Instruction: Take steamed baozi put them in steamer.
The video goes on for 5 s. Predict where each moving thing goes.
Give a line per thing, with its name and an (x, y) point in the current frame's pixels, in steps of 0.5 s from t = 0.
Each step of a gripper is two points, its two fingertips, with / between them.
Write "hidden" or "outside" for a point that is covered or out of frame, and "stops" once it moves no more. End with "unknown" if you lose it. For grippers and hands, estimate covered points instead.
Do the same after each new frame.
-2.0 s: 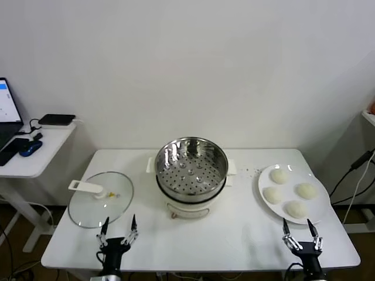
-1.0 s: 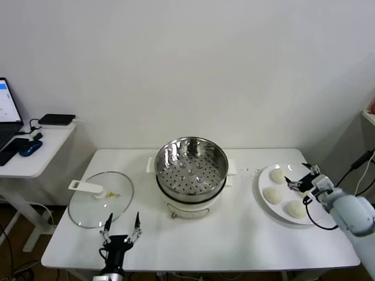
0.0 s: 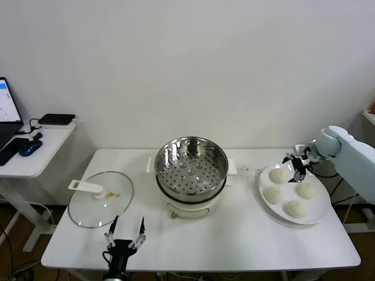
white baozi: (279, 176) (279, 176) (279, 176) (279, 176) (278, 175) (278, 170) (257, 145) (220, 138) (194, 146) (189, 153) (189, 157)
robot's right gripper: (284, 163)/(290, 181) (284, 164)/(290, 182) (280, 164)/(285, 182) (280, 166)/(284, 184) (279, 167)/(282, 182) (279, 161)/(282, 175) (251, 132)/(260, 146) (209, 129)/(223, 140) (186, 139)/(199, 148) (184, 146)/(198, 155) (183, 141)/(200, 153)

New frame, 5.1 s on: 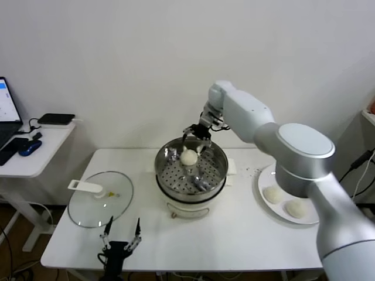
white baozi: (272, 195) (272, 195) (272, 195) (272, 195) (272, 195) (271, 194) (271, 190) (263, 175) (234, 156) (193, 151) (177, 159)
robot's left gripper: (112, 214)/(138, 216) (111, 215)/(137, 216) (111, 216)/(137, 217) (108, 220)/(134, 222) (107, 223)/(133, 225) (105, 223)/(131, 225) (104, 223)/(131, 224) (104, 221)/(131, 223) (107, 220)/(134, 222) stops
robot's right gripper: (185, 138)/(202, 150) (209, 126)/(227, 140) (252, 140)/(264, 157) (270, 164)/(276, 183) (270, 178)/(275, 196) (271, 184)/(276, 201) (272, 185)/(275, 199) (264, 167)/(268, 181) (232, 140)/(235, 155) (190, 140)/(193, 156) (177, 152)/(179, 167)

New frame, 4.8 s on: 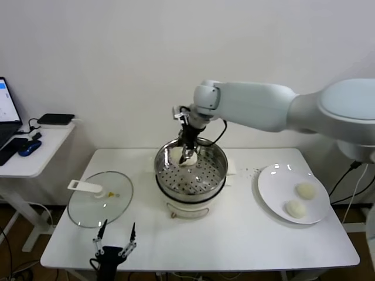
white baozi: (178, 155) (176, 166) (176, 169) stops
white baozi: (296, 209) (296, 209) (296, 209) (296, 209) (296, 209) (296, 209) (295, 209) (292, 204) (285, 193) (261, 177) (219, 167)
robot's left gripper: (106, 218)/(133, 220) (108, 218)/(135, 221) (109, 218)/(136, 221) (110, 218)/(137, 222) (109, 218)/(136, 222) (111, 223)/(138, 226) (111, 225)/(138, 228) (111, 224)/(137, 228) (110, 224)/(137, 228) (112, 222)/(138, 226) (112, 222)/(139, 226)
robot's right gripper: (179, 148)/(181, 163) (176, 158)/(179, 172) (173, 156)/(177, 173) (203, 147)/(210, 164) (263, 162)/(273, 180) (286, 184)/(297, 202) (291, 193)/(301, 212) (292, 197)/(301, 215) (291, 197)/(298, 209) (258, 163)/(269, 176) (209, 158)/(225, 168)

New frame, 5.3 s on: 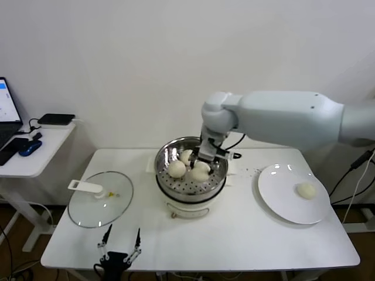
white baozi: (200, 173) (189, 184) stops
white baozi: (306, 190) (306, 190) (306, 190) (306, 190) (306, 190) (306, 190) (306, 190) (306, 190) (304, 189) (276, 176) (248, 163)
robot's left gripper: (111, 222)/(138, 226) (111, 223)/(138, 226) (111, 223)/(138, 226) (112, 223)/(139, 227) (115, 226)/(142, 230) (117, 230)/(143, 235) (119, 231)/(144, 237) (118, 233)/(144, 238) (118, 232)/(144, 237) (117, 231)/(143, 237) (120, 229)/(145, 235)
robot's right gripper: (194, 167)/(210, 174) (182, 179)/(198, 184) (182, 173)/(204, 179) (227, 144)/(247, 157) (282, 156)/(296, 173) (300, 172)/(311, 190) (311, 176)/(321, 195) (309, 179)/(318, 198) (304, 180)/(312, 196) (304, 171)/(310, 184) (263, 138)/(268, 152)

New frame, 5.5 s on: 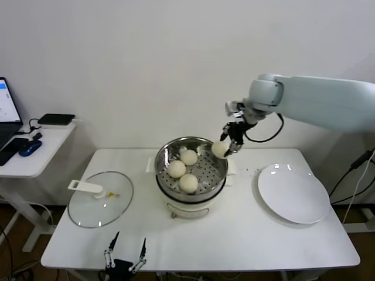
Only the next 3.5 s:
white baozi: (220, 149) (215, 156) (209, 163) (205, 169) stops
robot's right gripper: (224, 140)/(228, 155) (208, 154)/(211, 168) (207, 159)/(210, 173) (207, 144)/(210, 163) (211, 126)/(206, 148) (227, 115)/(209, 133) (262, 164)/(239, 171) (276, 209)/(251, 212)

